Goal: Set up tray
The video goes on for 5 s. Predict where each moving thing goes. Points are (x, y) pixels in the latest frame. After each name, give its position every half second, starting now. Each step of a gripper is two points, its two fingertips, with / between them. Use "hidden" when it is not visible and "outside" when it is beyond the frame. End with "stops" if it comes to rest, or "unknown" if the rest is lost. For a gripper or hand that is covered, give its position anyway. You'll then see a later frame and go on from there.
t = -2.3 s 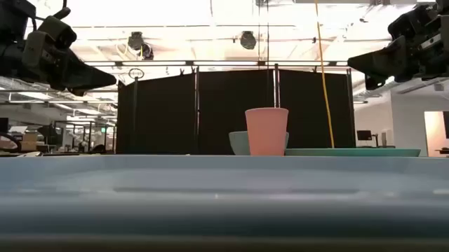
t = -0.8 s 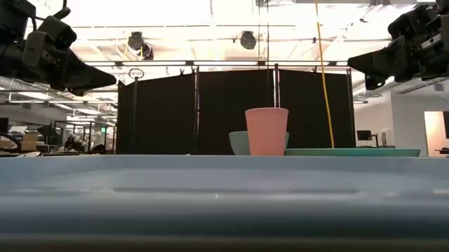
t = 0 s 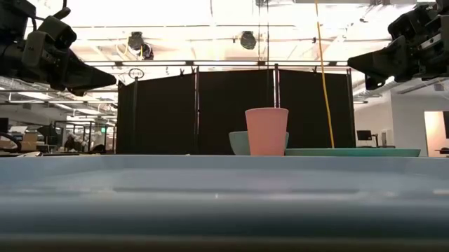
robot's left gripper: (116, 79)/(115, 78) (116, 79)/(115, 78) (116, 78)/(115, 76) (118, 61)/(117, 58) stops
robot's right gripper: (348, 90)/(348, 90) (348, 90)/(348, 90) (348, 90)/(348, 90) (347, 60)/(347, 60) (336, 63)/(336, 63) (327, 97)/(330, 97) (330, 132)/(332, 131) (341, 162)/(343, 159) (347, 167)/(350, 165) (351, 166)/(351, 166) (354, 156)/(354, 156)

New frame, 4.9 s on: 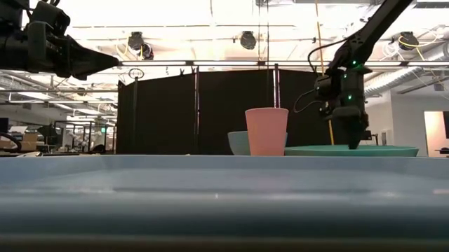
green plate: (350, 153) (341, 130) (329, 92) (333, 43) (347, 50) (351, 118) (356, 149) (355, 157) stops
robot's right gripper: (354, 160)/(354, 160) (356, 135)/(356, 135) (347, 99)/(347, 99) (319, 61)/(319, 61) (305, 77)/(305, 77) (306, 115)/(306, 115) (304, 134)/(304, 134) (312, 158)/(312, 158) (312, 169)/(312, 169) (311, 146)/(302, 146) outside

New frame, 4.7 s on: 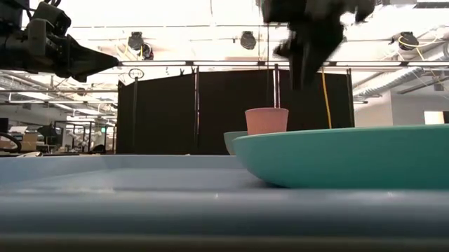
blue bowl: (253, 145) (253, 145) (253, 145) (253, 145) (253, 145) (253, 145) (253, 145) (253, 145) (253, 145) (254, 131) (239, 67)
robot's left gripper: (119, 61)/(117, 59) (118, 62)/(117, 60) (120, 67)/(119, 66) (138, 53)/(139, 52) (212, 83)/(213, 82) (246, 106)/(251, 105) (246, 127)/(253, 127) (237, 139)/(243, 141) (240, 143)/(243, 144) (247, 135)/(247, 135) (232, 74)/(232, 74)
robot's right gripper: (299, 88)/(292, 92) outside/(318, 0) (326, 44)/(326, 44) (321, 57)/(321, 57) (318, 62)/(318, 62) (318, 65)/(318, 65) (319, 70)/(319, 70) stops

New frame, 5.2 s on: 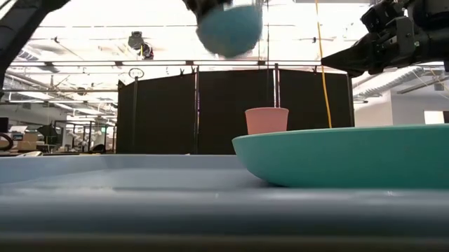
blue bowl: (229, 31) hidden (243, 4) (307, 28) (361, 65) (375, 93) (379, 99) stops
robot's left gripper: (231, 36)/(231, 36) outside (248, 4)/(248, 3) (316, 48)/(317, 47) (335, 85)/(335, 84) (341, 105)/(342, 105) (344, 108)/(346, 107) (352, 102)/(355, 99) (269, 14)/(264, 1) outside (125, 53)/(125, 53)
robot's right gripper: (319, 72)/(319, 72) (321, 69)/(321, 69) (321, 69)/(321, 69) (319, 78)/(319, 78) (319, 81)/(319, 81) (319, 82)/(319, 82) (319, 84)/(319, 84) stops

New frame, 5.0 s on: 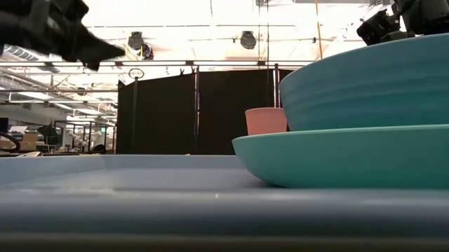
blue bowl: (379, 97) (379, 97) (379, 97) (379, 97) (379, 97) (379, 97) (379, 97) (380, 97) (391, 99) stops
robot's left gripper: (125, 53)/(125, 53) (124, 70)/(124, 70) (125, 67)/(125, 66) (126, 69)/(126, 69) stops
robot's right gripper: (320, 87)/(320, 87) (320, 88)/(320, 88) (317, 74)/(317, 74) (320, 48)/(320, 48) (324, 64)/(315, 70) (332, 111)/(319, 116) (345, 129)/(331, 133) (343, 134)/(338, 135) (342, 135)/(342, 135) (340, 131)/(334, 134) (286, 63)/(283, 70)

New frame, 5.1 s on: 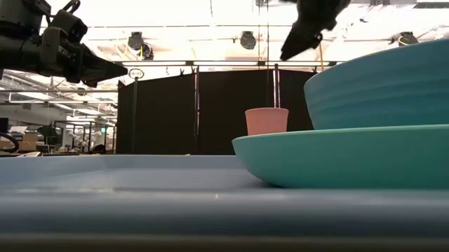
pink cup: (267, 136) (267, 136) (267, 136) (267, 136) (265, 133) (260, 121) (246, 100) (222, 86) (210, 103) (212, 114) (213, 122)
robot's right gripper: (281, 66)/(281, 72) (273, 88)/(273, 90) (265, 89)/(263, 92) (259, 124)/(256, 125) (261, 127)/(258, 127) (267, 138)/(267, 138) (247, 89)/(247, 89) (231, 90)/(231, 90) (218, 98)/(218, 98) (222, 108)/(222, 108) (221, 121)/(220, 121)

